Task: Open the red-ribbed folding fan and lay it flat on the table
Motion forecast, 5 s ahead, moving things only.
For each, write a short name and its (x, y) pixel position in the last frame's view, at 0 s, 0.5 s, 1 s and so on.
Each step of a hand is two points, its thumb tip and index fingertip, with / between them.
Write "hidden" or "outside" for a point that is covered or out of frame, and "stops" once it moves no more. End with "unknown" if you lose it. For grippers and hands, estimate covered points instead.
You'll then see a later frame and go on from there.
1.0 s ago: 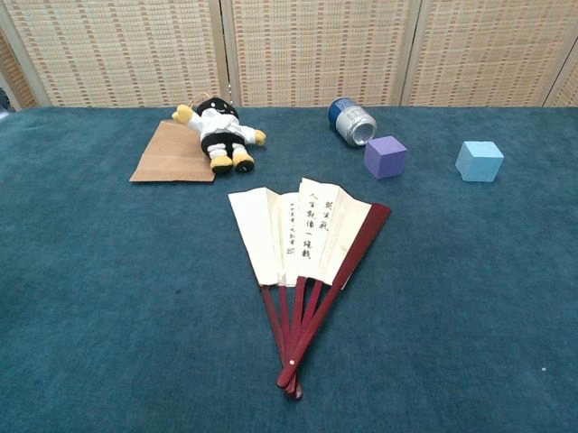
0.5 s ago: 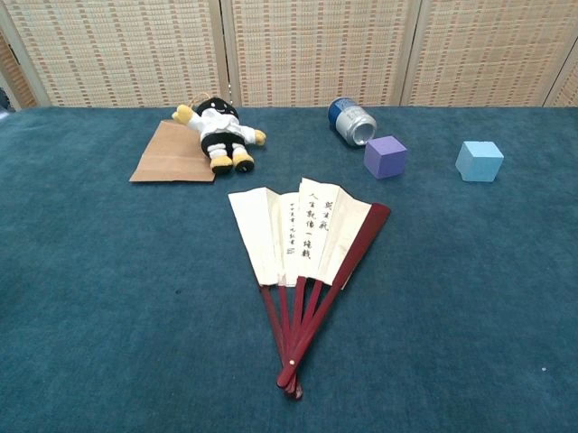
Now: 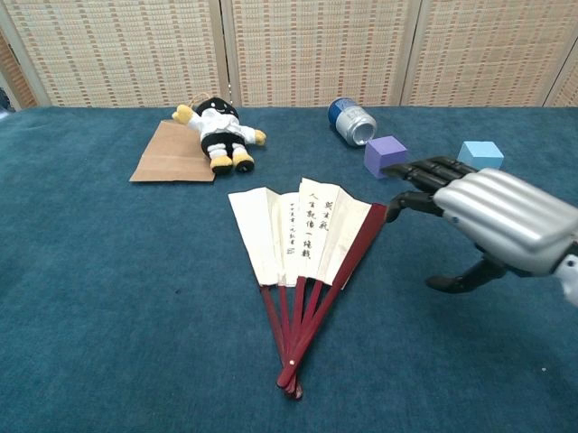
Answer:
red-ribbed folding fan: (305, 260) (305, 260) (294, 250) (272, 217) (202, 145) (131, 83) (99, 74) (122, 74) (107, 71) (142, 84) (225, 127)
left robot hand: outside outside outside outside outside (56, 240)/(79, 173) (79, 177)/(69, 120) (51, 147)/(36, 129) (33, 161)/(27, 137) (25, 175)/(28, 144) (19, 192)/(26, 149)
right robot hand: (428, 282)/(389, 220) (356, 272)/(339, 247) (336, 259)/(322, 236) (314, 201)/(304, 181) (275, 87)/(275, 70) outside outside outside outside outside (389, 88)/(390, 73)

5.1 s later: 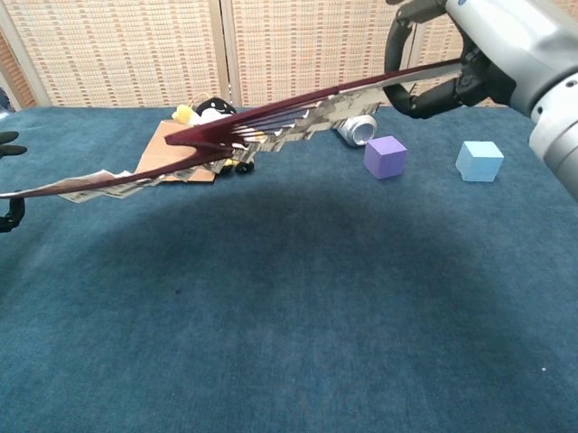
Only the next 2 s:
red-ribbed folding fan: (242, 135) (332, 202) (395, 244) (394, 269) (394, 269)
left robot hand: (18, 196)/(25, 150) (1, 214)/(5, 155) (0, 214)/(6, 154) (2, 213)/(7, 152) outside
right robot hand: (389, 88)/(390, 73) (477, 192)/(471, 170) (569, 257)/(571, 226) outside outside

